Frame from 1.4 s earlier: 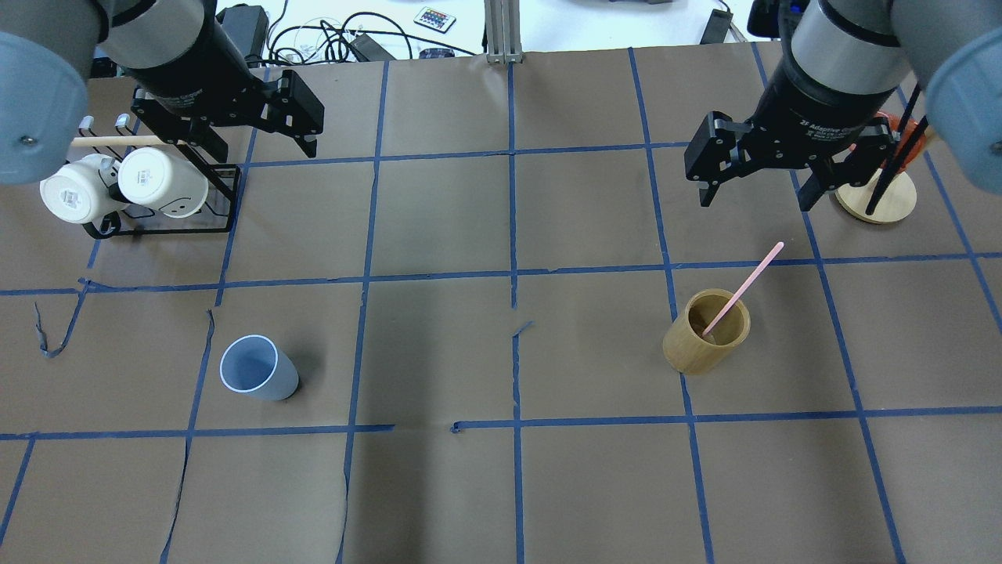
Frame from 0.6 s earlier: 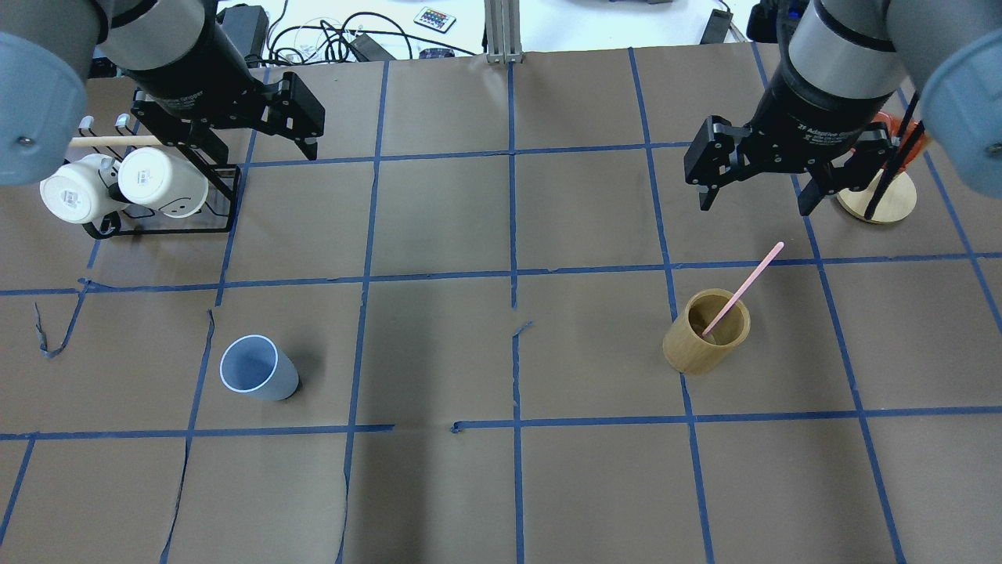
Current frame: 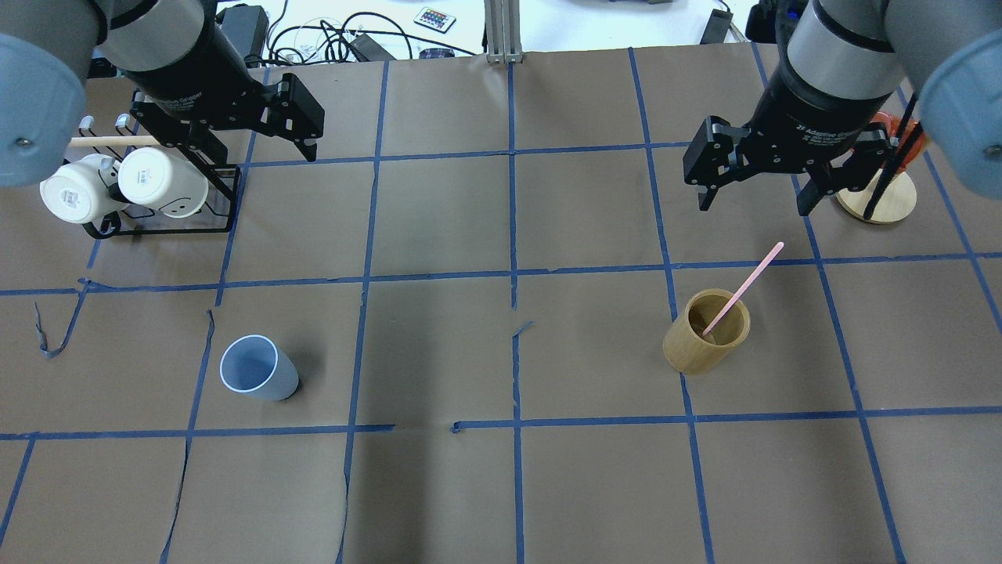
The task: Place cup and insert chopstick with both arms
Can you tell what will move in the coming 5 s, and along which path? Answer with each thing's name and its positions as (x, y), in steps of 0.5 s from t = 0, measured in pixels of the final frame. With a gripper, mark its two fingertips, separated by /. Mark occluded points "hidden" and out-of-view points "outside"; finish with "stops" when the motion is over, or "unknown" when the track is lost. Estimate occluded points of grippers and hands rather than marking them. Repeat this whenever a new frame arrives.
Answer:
light blue cup: (258, 368) (258, 368) (258, 368) (258, 368) (258, 368) (258, 368) (258, 368) (258, 368) (267, 368) (350, 357) (462, 343)
robot's left gripper: (226, 161)/(308, 155) (227, 162)/(308, 156) (224, 171)/(304, 165) (193, 214)/(266, 217) (165, 315)/(230, 309) (172, 359)/(234, 352) (188, 373)/(243, 367) (212, 378)/(239, 375) (244, 371)/(247, 370) (344, 358)/(347, 357) (440, 340)/(444, 339)
robot's right gripper: (697, 198)/(784, 203) (697, 199)/(784, 203) (704, 201)/(791, 203) (706, 185)/(791, 188) (747, 164)/(830, 179) (759, 203)/(828, 237) (745, 239)/(810, 271) (744, 222)/(800, 250) (747, 225)/(782, 243) (738, 229)/(772, 245) (752, 231)/(758, 233)

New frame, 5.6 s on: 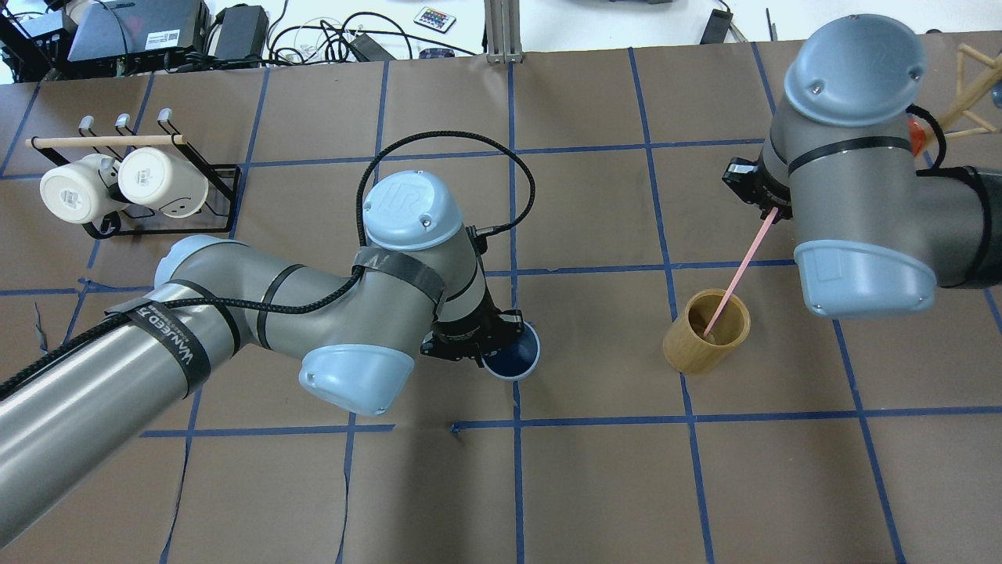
pink chopstick: (739, 274) (751, 244) (766, 212) (742, 195) (664, 198) (586, 217) (548, 235) (529, 251) (526, 263) (526, 276) (501, 343)
robot's left gripper: (478, 354)/(481, 353) (479, 354)/(484, 353) (443, 277)/(495, 263) (297, 182)/(372, 176) (221, 167)/(304, 166) (213, 167)/(296, 165) (217, 171)/(300, 166) stops
robot's right gripper: (758, 206)/(764, 208) (768, 176)/(774, 178) (783, 146)/(789, 148) (786, 110)/(794, 112) (698, 122)/(705, 125) (606, 150)/(612, 153) (554, 180)/(559, 183) (543, 193)/(548, 196) (542, 206)/(548, 208) (525, 195)/(566, 213) (526, 165)/(596, 190)

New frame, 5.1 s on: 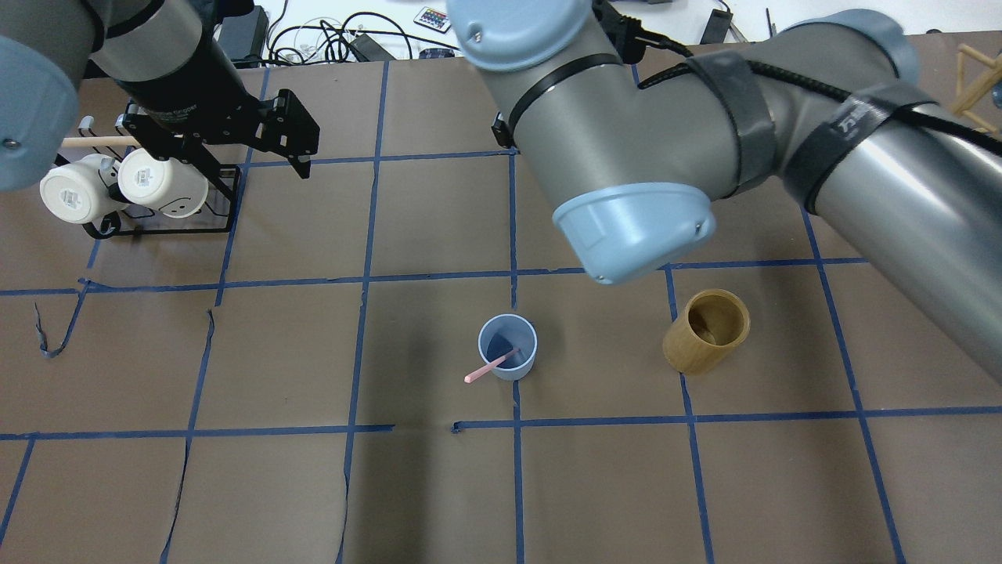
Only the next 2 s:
robot's right gripper: (539, 155)/(610, 180) (625, 137)/(701, 152) (724, 142)/(812, 144) (708, 183)/(792, 180) (708, 189)/(794, 186)

